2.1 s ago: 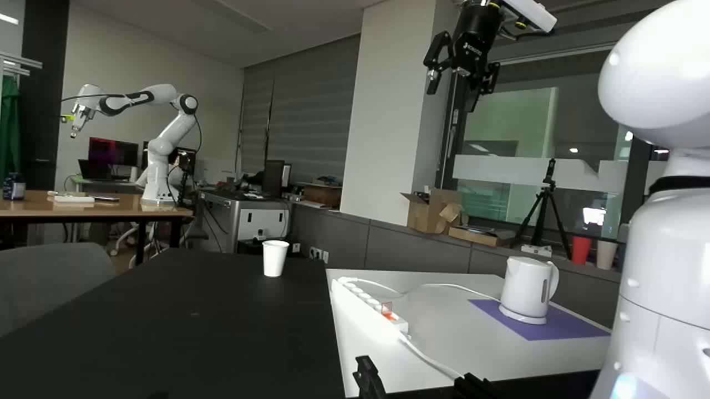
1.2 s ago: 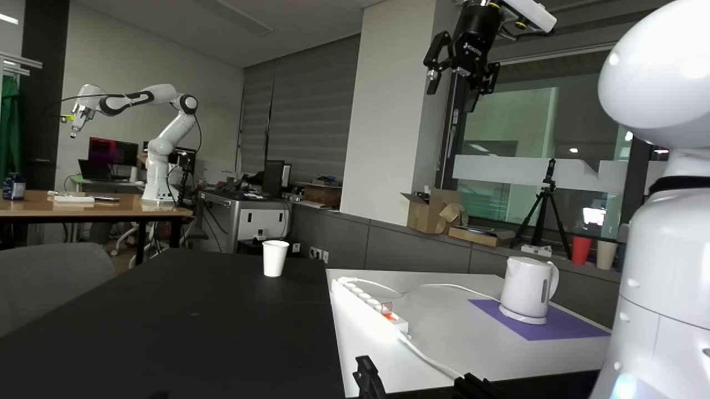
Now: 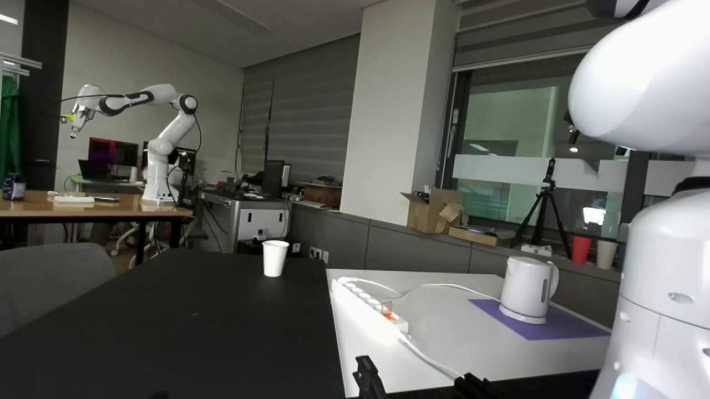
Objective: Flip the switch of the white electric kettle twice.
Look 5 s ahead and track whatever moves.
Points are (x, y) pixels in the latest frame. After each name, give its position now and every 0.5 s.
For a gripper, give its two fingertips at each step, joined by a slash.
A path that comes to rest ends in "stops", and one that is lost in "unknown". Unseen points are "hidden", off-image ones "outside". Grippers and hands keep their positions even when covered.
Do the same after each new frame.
gripper: (618, 154)/(574, 145) (615, 152)/(571, 143) (604, 163)/(563, 153) (578, 199)/(542, 188) (561, 221)/(542, 216) (560, 226)/(558, 226) (563, 229)/(563, 229) (563, 229)/(562, 229) (561, 233)/(560, 233) (559, 252)/(558, 251) (556, 256)/(556, 256)

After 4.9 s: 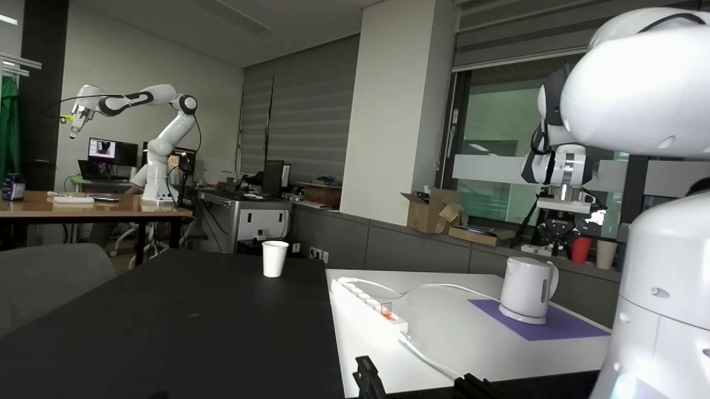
gripper: (557, 255)/(556, 255) (554, 262)/(554, 261) (553, 262)/(553, 261) (549, 261)/(549, 261) (543, 257)/(542, 257) (549, 234)/(548, 234) (552, 229)/(551, 229) (553, 230)/(553, 230) (553, 240)/(553, 240) (554, 252)/(554, 252) (553, 258)/(553, 258)

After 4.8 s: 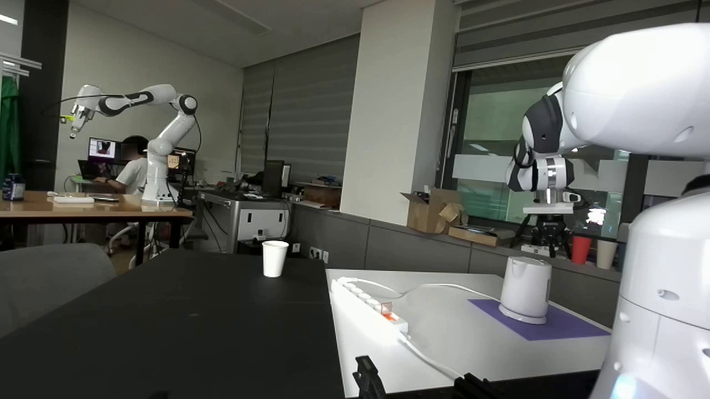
gripper: (554, 257)/(554, 257) (551, 261)/(551, 261) (551, 263)/(551, 263) (551, 263)/(550, 263) (550, 261)/(550, 261) (549, 260)/(548, 260) (548, 261)/(548, 261) (548, 261)/(548, 261) (542, 256)/(542, 256) (525, 230)/(524, 230) (514, 222)/(510, 222)

